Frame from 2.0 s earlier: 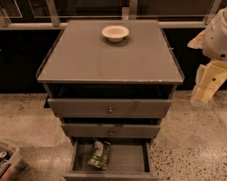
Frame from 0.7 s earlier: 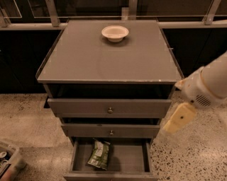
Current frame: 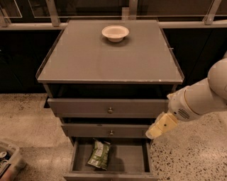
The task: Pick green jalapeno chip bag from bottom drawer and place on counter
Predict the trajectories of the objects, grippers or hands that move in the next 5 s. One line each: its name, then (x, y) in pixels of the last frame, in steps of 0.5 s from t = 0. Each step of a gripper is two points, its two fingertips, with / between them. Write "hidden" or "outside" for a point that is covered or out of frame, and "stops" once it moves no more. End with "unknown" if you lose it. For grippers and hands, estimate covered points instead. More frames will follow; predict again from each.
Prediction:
robot gripper: (148, 136)/(168, 96) (145, 143)/(167, 104) (139, 155)/(160, 121) (132, 167)/(153, 137) (128, 172)/(149, 146) (125, 174)/(147, 151) (122, 175)/(145, 156) (121, 174)/(142, 156) (116, 170)/(137, 152) (112, 166)/(133, 148) (111, 163)/(132, 147)

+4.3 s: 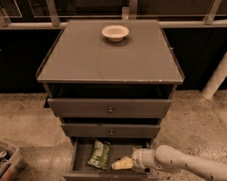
robot gripper: (112, 167)/(133, 149) (111, 164)/(132, 147) (110, 161)/(131, 146) (109, 159)/(130, 145) (109, 161)/(130, 148) (102, 161)/(122, 148) (99, 161)/(118, 147) (98, 160)/(116, 146) (96, 160)/(113, 145) (94, 159)/(108, 143) (92, 158)/(104, 142)

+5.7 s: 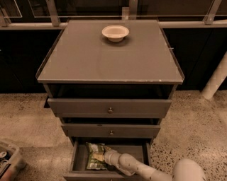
green jalapeno chip bag: (96, 156) (96, 155) (95, 156) (100, 156) (103, 155) (106, 154) (110, 153) (115, 151) (119, 158) (121, 156) (126, 152)
robot gripper: (93, 156)/(100, 145) (93, 154)/(99, 147) (94, 154)/(98, 148) (98, 154)/(102, 147) (101, 153)/(106, 146) (104, 151)/(110, 145) (107, 150)/(113, 144) (113, 150)/(120, 143) (117, 159)/(125, 151) (119, 157)/(127, 150) (123, 153)/(132, 145)

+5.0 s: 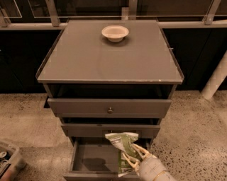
green jalapeno chip bag: (126, 152) (128, 150) (129, 150) (130, 146) (131, 133) (132, 115) (134, 99) (135, 92) (134, 87) (130, 66) (126, 51)
robot gripper: (123, 153)/(132, 145) (125, 152)/(134, 142) (126, 151)/(135, 141) (127, 148)/(136, 137) (128, 137)/(138, 126) (129, 121)/(140, 109) (131, 107)/(143, 94) (131, 100)/(143, 87) (130, 95)/(142, 82) (127, 74)/(138, 60) (124, 58)/(134, 44)

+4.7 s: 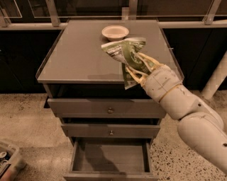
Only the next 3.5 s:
green jalapeno chip bag: (129, 59) (124, 47) (122, 43) (120, 47) (119, 50) (119, 48) (121, 54) (121, 62)
robot gripper: (126, 67)/(137, 53) (122, 53)/(132, 39) (121, 49)/(129, 35) (119, 50)/(127, 37) (118, 52)/(126, 40) (118, 51)/(127, 39) (116, 59)/(136, 30) (113, 68)/(144, 23)

